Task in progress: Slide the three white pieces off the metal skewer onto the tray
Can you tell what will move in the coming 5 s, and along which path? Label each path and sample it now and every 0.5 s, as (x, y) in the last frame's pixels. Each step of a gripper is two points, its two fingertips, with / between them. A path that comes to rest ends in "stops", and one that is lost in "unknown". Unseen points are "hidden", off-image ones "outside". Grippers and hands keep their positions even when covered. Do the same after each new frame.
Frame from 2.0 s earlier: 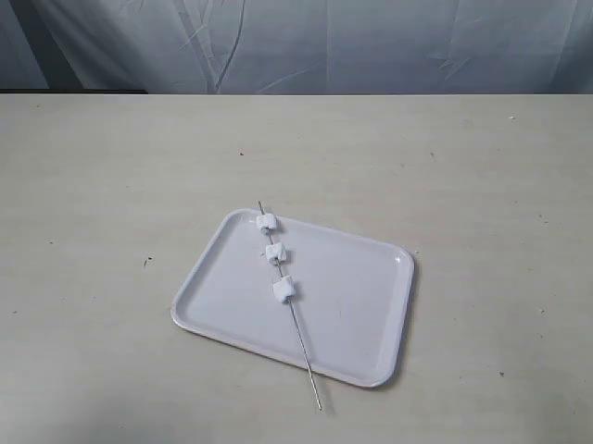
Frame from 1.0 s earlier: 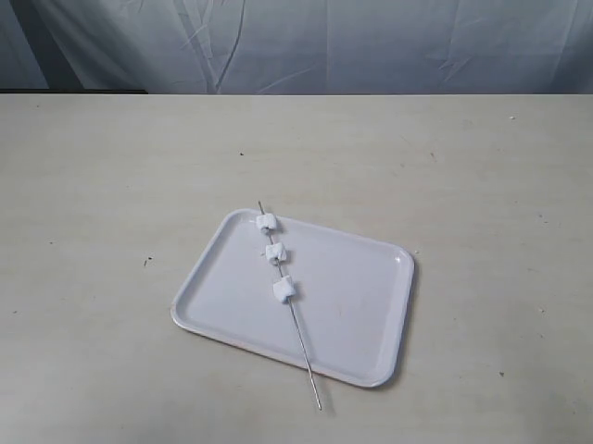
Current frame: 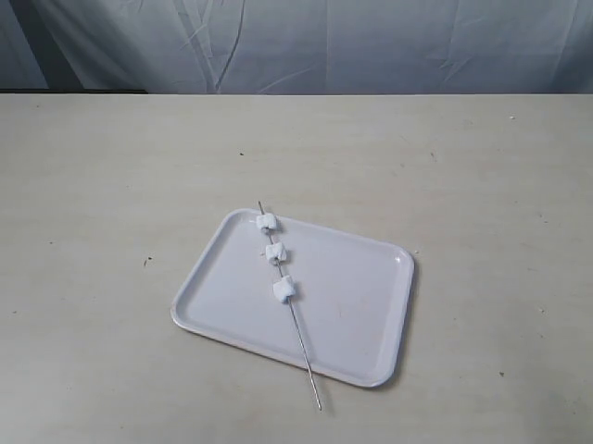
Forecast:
robot's left gripper: outside outside outside outside (22, 160)/(72, 164) (80, 204)/(123, 207) (82, 200)/(126, 206) (87, 209)/(130, 215) (98, 224)/(140, 230) (99, 225)/(140, 231) (102, 228)/(142, 234)
robot's right gripper: outside outside outside outside outside (516, 140)/(516, 140) (346, 260)/(380, 260) (283, 298)/(320, 279) (280, 351)/(316, 328) (266, 338)/(303, 318) (268, 348)/(305, 329)

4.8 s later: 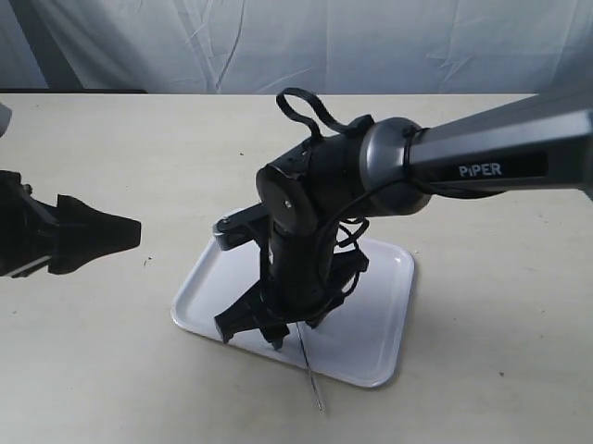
metal skewer: (289, 304) (280, 305) (275, 299) (350, 286) (352, 303) (350, 302) (347, 300) (349, 297) (352, 297) (355, 298) (360, 307)
white marshmallow-like piece: hidden hidden hidden (284, 159) hidden hidden hidden hidden (313, 184) (314, 159) (302, 148)
white marshmallow-like piece: hidden (254, 254) (246, 249) (309, 207) (325, 242) (324, 241) (323, 241) (327, 238) (332, 240) (342, 251) (349, 261)
white marshmallow-like piece: hidden hidden hidden (335, 264) (347, 302) (346, 301) (344, 301) (346, 300) (350, 302) (357, 315) (363, 325)
robot's left gripper: (101, 227)/(142, 233) (102, 228)/(143, 235) (101, 227)/(142, 232) (203, 207)/(219, 184) (299, 208)/(329, 196) (298, 201)/(330, 187) (309, 202)/(329, 193) (316, 202)/(328, 196) (324, 199)/(328, 197) (327, 179)/(330, 178) (311, 147)/(314, 146)
robot's right gripper: (267, 345)/(304, 326) (280, 335)/(286, 332) (278, 325)/(280, 324) (352, 321)/(354, 320) (360, 363)/(362, 362) (356, 363)/(358, 362) (355, 363)/(357, 362) (355, 363)/(357, 362) (358, 367)/(360, 366) (359, 379)/(361, 379) (365, 388)/(367, 388)

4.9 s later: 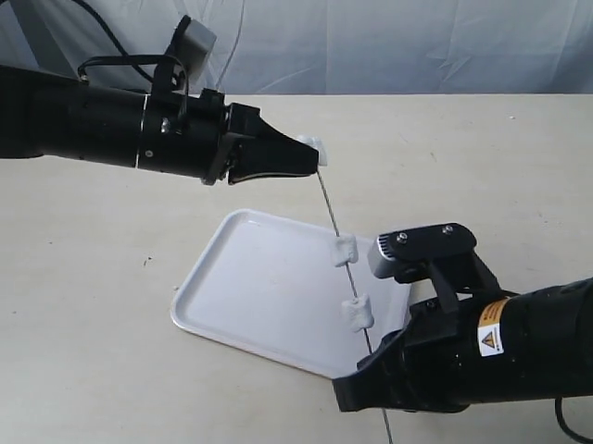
metal skewer: (356, 301) (376, 333) (364, 317) (345, 289) (340, 276) (332, 262) (321, 253) (320, 253) (326, 249) (332, 247) (335, 251)
white marshmallow-like piece: (313, 152) (259, 132) (264, 197) (283, 284) stops
white marshmallow-like piece: (344, 250) (368, 306) (356, 281) (334, 236) (331, 215) (328, 193) (318, 181) (317, 180) (329, 179) (338, 180) (340, 184)
white marshmallow-like piece: (358, 314) (385, 370) (370, 347) (345, 303) (338, 282) (329, 262) (317, 250) (316, 250) (323, 251) (329, 255) (331, 260)
robot's left gripper: (317, 158)/(320, 157) (263, 97)/(265, 95) (260, 292)/(263, 292) (257, 292)/(281, 293) (278, 198)/(290, 189) (315, 189)/(327, 181) (315, 192)/(327, 184) (317, 186)/(327, 179) (336, 192)/(345, 186) (346, 195)/(352, 192) (347, 197)/(350, 196)
robot's right gripper: (366, 390)/(368, 390) outside (345, 371)/(347, 370) (345, 373)/(347, 373) (332, 344)/(334, 343) (323, 332)/(325, 332) (308, 316)/(309, 316) (306, 318)/(308, 317) (307, 319)/(308, 319) (307, 320)/(308, 320) (310, 330)/(312, 330)

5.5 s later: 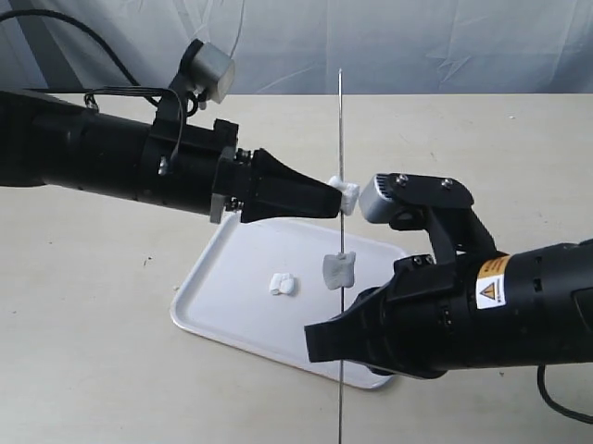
metal skewer: (342, 259) (336, 259) (333, 267) (330, 275) (328, 277) (327, 252) (326, 216) (316, 194) (303, 184) (306, 180) (305, 177)
white marshmallow-like piece: (343, 195) (345, 189) (314, 221) (284, 253) (266, 272) hidden (245, 278) stops
white marshmallow-like piece: (339, 270) (334, 267) (327, 288) (321, 308) (318, 314) (319, 282) (320, 237) (311, 216) (301, 205) (304, 201) (303, 196)
robot's left gripper: (347, 202)/(349, 202) (349, 193)/(351, 193) (344, 112)/(346, 112) (274, 244)/(276, 244) (264, 277)/(277, 278) (287, 260)/(309, 257) (273, 210)/(289, 211) (275, 197)/(289, 200) (292, 204)/(305, 211) (282, 184)/(296, 191) (281, 180)/(295, 186)
robot's right gripper: (326, 347)/(328, 347) (311, 344)/(313, 344) (297, 434)/(299, 434) (293, 420)/(294, 420) (285, 377)/(287, 376) (285, 368)/(286, 368) (310, 290)/(311, 290) (291, 285)/(292, 285) (275, 269)/(277, 269) (284, 269)/(286, 268) (284, 265)/(285, 265)

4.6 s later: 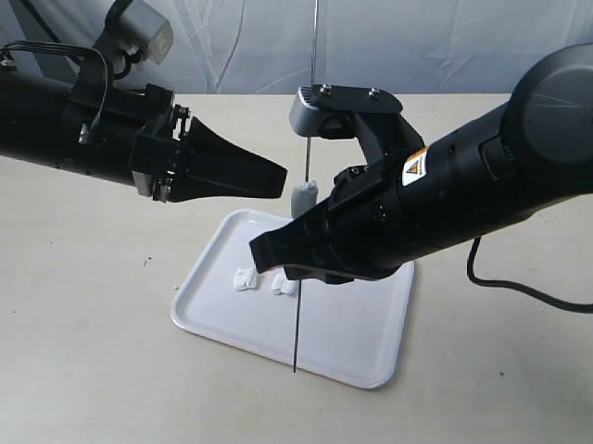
metal skewer: (307, 179) (305, 176) (303, 174) (301, 171) (303, 173) (305, 172) (306, 182) (311, 230) (317, 277) (328, 301) (337, 307)
white marshmallow-like piece: (305, 201) (303, 195) (301, 190) (299, 185) (302, 186) (303, 183) (309, 163) (311, 133) (295, 129) (294, 153) (304, 164)
robot's left gripper: (282, 181)/(295, 188) (282, 179)/(295, 186) (298, 186)/(311, 198) (298, 188)/(310, 199) (300, 183)/(306, 187) (301, 179)/(302, 180) (309, 150)/(310, 150) (311, 120)/(312, 120) (288, 120)/(288, 120) (272, 117)/(272, 117) (271, 157)/(272, 157)
robot's right gripper: (284, 267)/(286, 267) (282, 266)/(284, 265) (275, 259)/(277, 259) (270, 254)/(272, 254) (271, 257)/(272, 257) (271, 256)/(273, 256) (272, 258)/(273, 258) (280, 312)/(282, 312) (312, 363)/(314, 363) (337, 398)/(338, 397) (335, 392)/(337, 392)

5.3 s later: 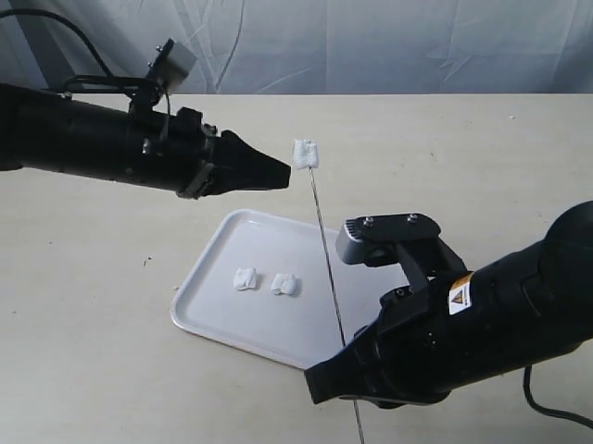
metal skewer: (335, 300) (333, 298) (326, 296) (321, 295) (321, 295) (325, 295) (339, 306) (352, 325) (353, 289) (372, 214) (350, 242)
white marshmallow-like piece: (306, 154) (306, 152) (299, 150) (295, 149) (295, 148) (300, 146) (303, 142) (295, 139) (257, 254) (259, 291) (259, 293)
robot's left gripper: (283, 179)/(297, 177) (265, 144)/(277, 130) (285, 152)/(298, 136) (302, 160)/(314, 147) (304, 157)/(311, 150) (307, 155)/(308, 153) (312, 143)/(313, 142) (302, 153)/(304, 152) (262, 263)/(264, 263) (250, 283)/(272, 284) (246, 260)/(274, 264)
robot's right gripper: (333, 384)/(334, 383) (332, 383)/(333, 382) (320, 383)/(322, 382) (314, 383)/(316, 383) (314, 383)/(316, 383) (315, 383)/(316, 383) (341, 416)/(343, 415) (352, 436)/(354, 435) (333, 383)/(334, 383) (374, 258)/(375, 258) (355, 296)/(356, 296)

